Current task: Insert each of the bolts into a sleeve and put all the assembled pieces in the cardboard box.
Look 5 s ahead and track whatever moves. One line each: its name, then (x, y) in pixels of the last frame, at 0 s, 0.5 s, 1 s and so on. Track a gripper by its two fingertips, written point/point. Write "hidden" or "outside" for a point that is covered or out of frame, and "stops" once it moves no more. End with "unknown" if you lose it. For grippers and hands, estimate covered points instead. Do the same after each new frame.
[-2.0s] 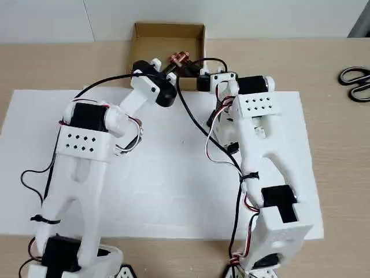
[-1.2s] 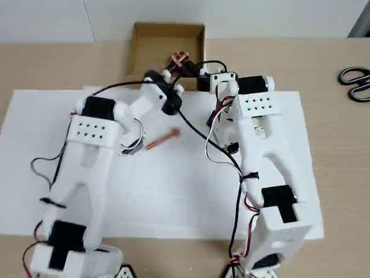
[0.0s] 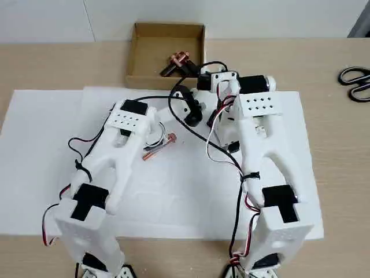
copper bolt: (160, 147) (164, 152) (165, 153) (165, 153) (165, 153) (165, 153) (165, 153) (165, 154) (165, 155) hidden hidden
black sleeve: (232, 145) (239, 140) stops
left gripper: (149, 135)/(158, 151) (152, 135)/(162, 150) (152, 127)/(162, 144) (144, 121)/(153, 139) (139, 113)/(149, 130) (153, 121)/(162, 138) (159, 134)/(169, 150) (162, 139)/(170, 154) (162, 140)/(171, 154) (164, 147)/(169, 156) (166, 149)/(170, 156)
right gripper: (225, 145)/(238, 140) (232, 140)/(244, 137) stops

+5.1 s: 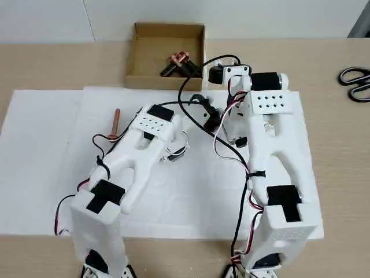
copper bolt: hidden hidden hidden (157, 99) (202, 86) (229, 93) (235, 98) (235, 103) (236, 108) (236, 112) (236, 113)
left gripper: (166, 149)/(170, 156) (160, 137)/(164, 144) (145, 119)/(152, 124) (153, 100)/(162, 102) (198, 89)/(209, 90) (224, 95)/(236, 96) (230, 100)/(242, 101) (231, 105)/(243, 106) (232, 109)/(244, 111) (232, 113)/(244, 115) (232, 113)/(244, 115)
right gripper: (234, 140)/(246, 136) (240, 118)/(253, 116) (250, 133)/(263, 131) (254, 140)/(267, 137) (245, 147)/(259, 145) (242, 152)/(256, 150) stops

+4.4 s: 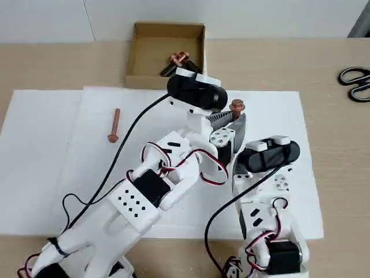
copper bolt: (236, 112) (236, 113) (236, 113) (236, 114) (236, 114) (236, 114) (219, 95) (224, 98) (233, 104) (240, 110) (247, 109)
left gripper: (232, 113)/(244, 115) (232, 113)/(244, 115) (232, 114)/(244, 115) (232, 114)/(243, 116) (232, 114)/(243, 116) (231, 114)/(243, 116) (215, 96)/(227, 97) (220, 98)/(232, 100) (229, 105)/(241, 106) (236, 110)/(249, 111) (242, 108)/(255, 110)
right gripper: (240, 153)/(254, 151) (240, 153)/(254, 150) (240, 153)/(254, 150) (239, 152)/(253, 149) (240, 146)/(254, 144) stops

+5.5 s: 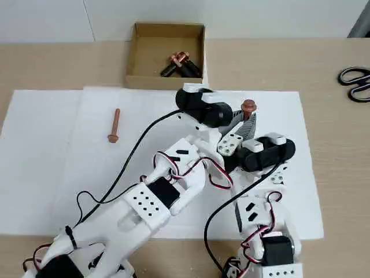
copper bolt: (247, 113) (248, 119) (249, 125) hidden (246, 142) (246, 142) (246, 142) (245, 144) (244, 146) (246, 145) hidden
left gripper: (243, 112)/(255, 114) (241, 115)/(256, 121) (240, 118)/(257, 128) (232, 117)/(253, 129) (203, 107)/(227, 114) (173, 124)/(192, 128) (162, 132)/(179, 135) stops
right gripper: (238, 143)/(253, 141) (238, 143)/(253, 141) (238, 143)/(253, 141) (238, 143)/(253, 141) (238, 143)/(253, 141) (238, 143)/(253, 141) (238, 143)/(253, 141) (237, 145)/(251, 143) (235, 147)/(250, 145) (238, 147)/(253, 145) (226, 115)/(240, 112)

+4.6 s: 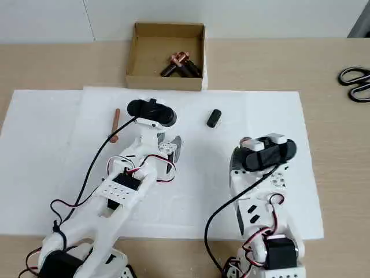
copper bolt: (247, 145) hidden hidden hidden hidden hidden hidden (185, 64) stops
black sleeve: hidden hidden (209, 57) (199, 53) hidden hidden hidden (190, 72) stops
right gripper: (238, 147)/(253, 145) (223, 107)/(236, 104) (207, 67)/(219, 64) (194, 54)/(205, 51) (187, 51)/(210, 44) (208, 67)/(231, 63) (234, 88)/(256, 87) (261, 109)/(280, 112) (261, 130)/(280, 132) (258, 140)/(277, 141) (250, 131)/(270, 132)

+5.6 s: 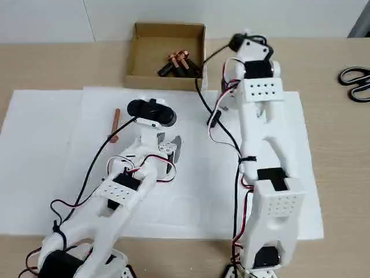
black sleeve: (214, 118) (214, 118) (214, 118) (215, 118) (217, 109) (219, 101) hidden (246, 107) (236, 116) (232, 122) (226, 120)
right gripper: (224, 101)/(244, 105) (213, 108)/(233, 113) (209, 113)/(226, 118) (209, 114)/(222, 117) (211, 106)/(224, 107) (216, 99)/(229, 98) (231, 98)/(244, 97) (239, 106)/(253, 105) (228, 118)/(243, 114) (225, 121)/(239, 116) (218, 119)/(233, 114)

